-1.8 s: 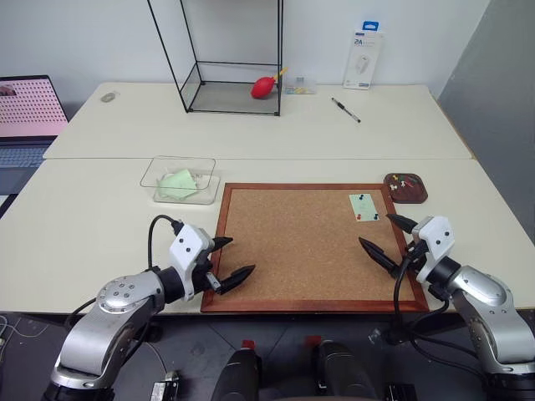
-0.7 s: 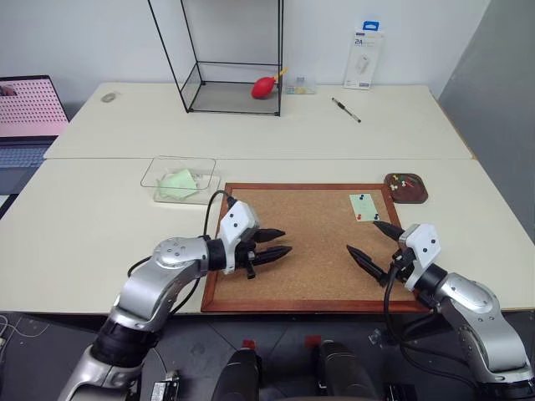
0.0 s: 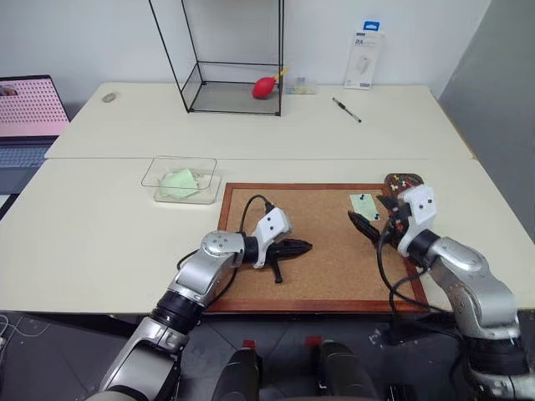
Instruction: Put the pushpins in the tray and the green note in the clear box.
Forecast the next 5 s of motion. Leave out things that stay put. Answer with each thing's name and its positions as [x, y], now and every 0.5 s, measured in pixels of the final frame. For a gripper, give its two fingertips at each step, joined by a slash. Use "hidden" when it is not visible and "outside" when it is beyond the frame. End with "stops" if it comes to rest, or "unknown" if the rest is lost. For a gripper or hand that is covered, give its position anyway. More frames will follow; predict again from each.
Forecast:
blue pushpin: [361, 197] [361, 197] hidden hidden hidden hidden hidden hidden [403, 184] stops
right gripper: [348, 211]/[376, 195] [349, 200]/[370, 188] [354, 198]/[364, 193] [358, 196]/[362, 193] [360, 183]/[364, 181] [400, 183]/[403, 181] [404, 184]/[408, 181] [402, 182]/[413, 177] [391, 195]/[414, 189] [376, 214]/[396, 208] [372, 217]/[383, 212]

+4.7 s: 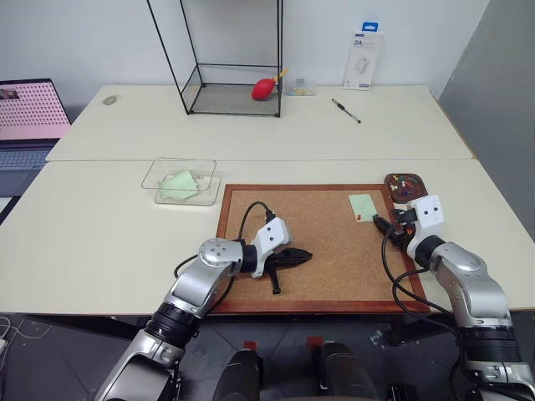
blue pushpin: [376, 216] hidden hidden hidden hidden hidden hidden hidden [404, 189] [406, 189] hidden
left gripper: [313, 254]/[313, 256] [313, 254]/[313, 256] [313, 255]/[313, 257] [313, 255]/[313, 257] [313, 255]/[313, 257] [313, 255]/[313, 257] [313, 255]/[313, 258] [313, 255]/[313, 258] [313, 256]/[313, 258] [312, 254]/[312, 257] [307, 244]/[307, 248]
right gripper: [373, 216]/[390, 210] [372, 217]/[379, 213] [376, 207]/[379, 204] [402, 190]/[405, 187] [406, 188]/[409, 184] [400, 189]/[410, 183] [386, 192]/[402, 186] [366, 206]/[378, 200] [354, 215]/[360, 210] [356, 212]/[358, 209] [349, 194]/[352, 191]

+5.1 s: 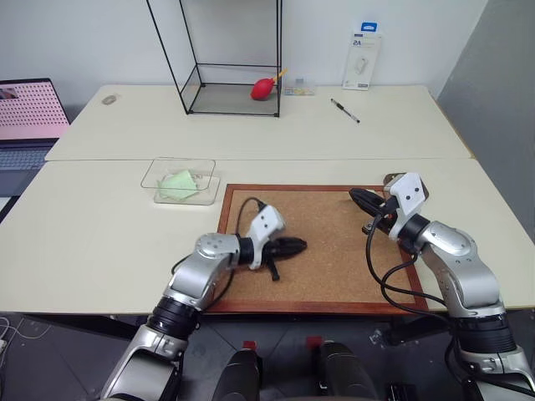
green note: [365, 198] [356, 193] [343, 190] [335, 192] [330, 195] stops
left gripper: [306, 242]/[307, 246] [300, 206]/[311, 223] [307, 195]/[322, 225] [322, 189]/[331, 213] [324, 194]/[327, 202] [327, 201]/[328, 204] [326, 201]/[327, 203] [321, 201]/[322, 203] [314, 202]/[317, 209] [317, 189]/[327, 208] [335, 180]/[346, 200]
right gripper: [349, 191]/[351, 189] [340, 191]/[342, 188] [330, 191]/[332, 187] [321, 192]/[323, 189] [320, 192]/[322, 189] [322, 187]/[324, 184] [331, 178]/[333, 174] [339, 176]/[341, 173] [340, 177]/[342, 174] [338, 178]/[341, 175] [336, 178]/[338, 175]

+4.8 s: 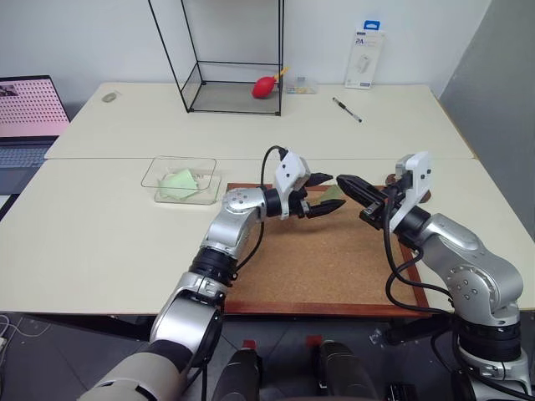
green note: [330, 195] [330, 193] [329, 191] [330, 193] [324, 190] [316, 190] [312, 192] [254, 170] [199, 166] [182, 181] [185, 185]
left gripper: [334, 177]/[346, 200] [339, 185]/[345, 198] [344, 194]/[344, 196] [340, 199]/[340, 201] [329, 198]/[329, 200] [320, 196]/[320, 199] [316, 196]/[316, 199] [257, 175]/[257, 177] [195, 163]/[197, 167] [168, 162]/[179, 172] [157, 145]/[182, 165]
right gripper: [336, 179]/[339, 175] [335, 178]/[338, 175] [334, 177]/[337, 174] [345, 171]/[348, 168] [379, 171]/[382, 167] [402, 180]/[405, 177] [401, 184]/[413, 179] [353, 191]/[372, 172] [303, 205]/[322, 175] [285, 215]/[300, 182] [288, 215]/[305, 182]

